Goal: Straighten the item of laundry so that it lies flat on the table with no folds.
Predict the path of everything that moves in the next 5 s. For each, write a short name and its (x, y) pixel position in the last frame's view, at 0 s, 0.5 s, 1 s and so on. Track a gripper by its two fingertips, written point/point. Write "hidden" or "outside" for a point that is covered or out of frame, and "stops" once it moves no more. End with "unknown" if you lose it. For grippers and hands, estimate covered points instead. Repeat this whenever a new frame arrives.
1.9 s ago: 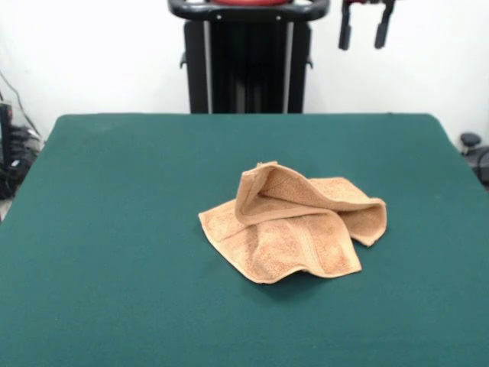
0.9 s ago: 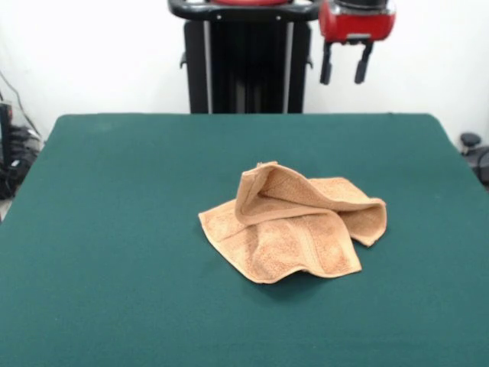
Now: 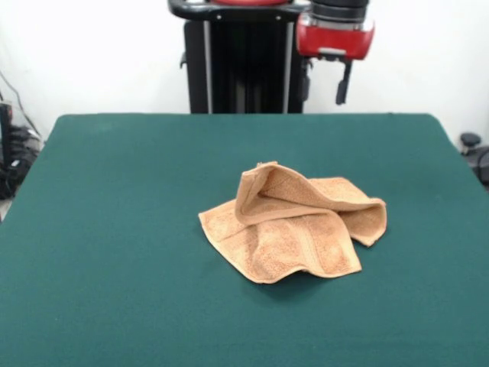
gripper: (335, 104)/(308, 101) (320, 116)/(294, 109) (311, 123)/(288, 115) (299, 130)/(278, 121) (284, 134)/(266, 124) (281, 141)/(263, 130) (275, 150)/(255, 139) (267, 158)/(246, 146) (264, 166)/(243, 154) (264, 170)/(244, 158) (282, 156)/(260, 144)

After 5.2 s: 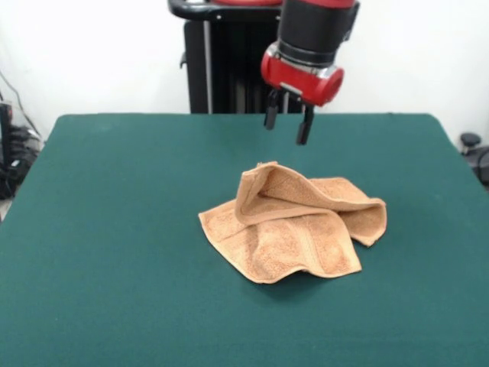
gripper: (292, 144)/(269, 132) (287, 140)/(263, 127) (290, 145)/(265, 132) (286, 136)/(259, 123) (284, 132)/(256, 118) (283, 161)/(256, 146) (279, 183)/(254, 166) (279, 191)/(254, 174) (275, 191)/(249, 174) (273, 190)/(248, 173) (272, 177)/(246, 160)

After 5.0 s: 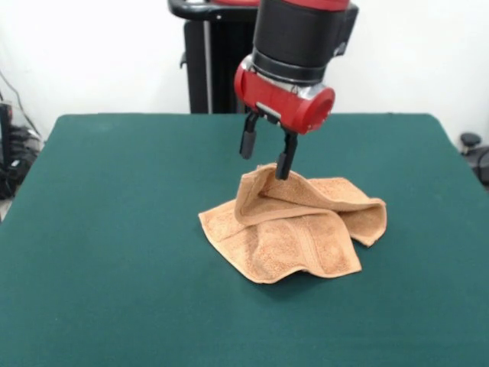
gripper: (272, 177)/(246, 160) (256, 167)/(232, 151) (237, 171)/(215, 155) (250, 172)/(226, 156) (253, 173)/(230, 157) (252, 179)/(228, 164) (250, 192)/(226, 176) (261, 204)/(236, 189) stops

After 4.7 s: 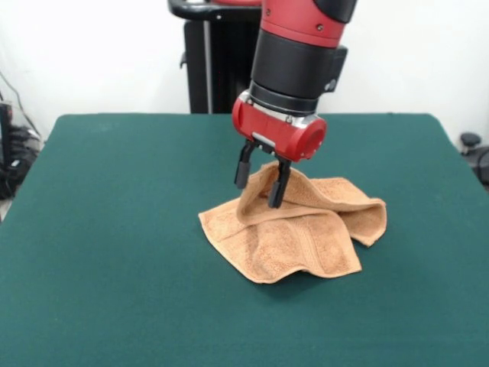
orange towel: (292, 223) (292, 223) (292, 223) (291, 223) (291, 224) (290, 223) (284, 217) (278, 212) (276, 210) (278, 211) (263, 202)
gripper: (265, 205)/(240, 189) (267, 201)/(243, 186) (268, 199)/(244, 184) (249, 193)/(249, 193) (253, 193)/(253, 193) (242, 197)/(242, 197) (219, 189)/(219, 189) (205, 183)/(205, 183) (206, 179)/(206, 179) (211, 179)/(211, 179) (196, 179)/(196, 179)

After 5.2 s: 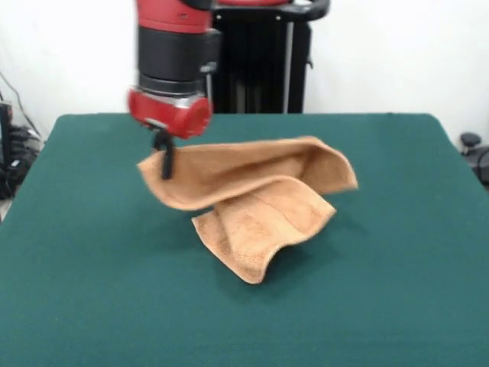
orange towel: (252, 196) (172, 200) (122, 221) stops
gripper: (171, 177)/(171, 177) (60, 165)/(60, 165) (23, 167)/(23, 167) (39, 177)/(39, 177) (59, 183)/(42, 176) (63, 184)/(41, 175) (66, 182)/(44, 173) (75, 159)/(53, 149) (76, 132)/(53, 120) (80, 134)/(56, 122) (103, 153)/(77, 143)

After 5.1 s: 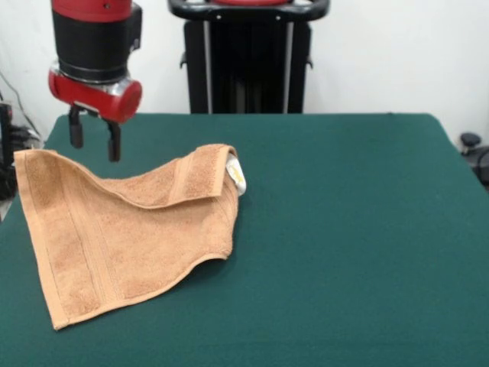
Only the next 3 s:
gripper: (108, 159)/(82, 148) (128, 182)/(101, 172) (133, 203)/(106, 194) (134, 215)/(108, 205) (116, 213)/(92, 203) (57, 201)/(37, 189) outside

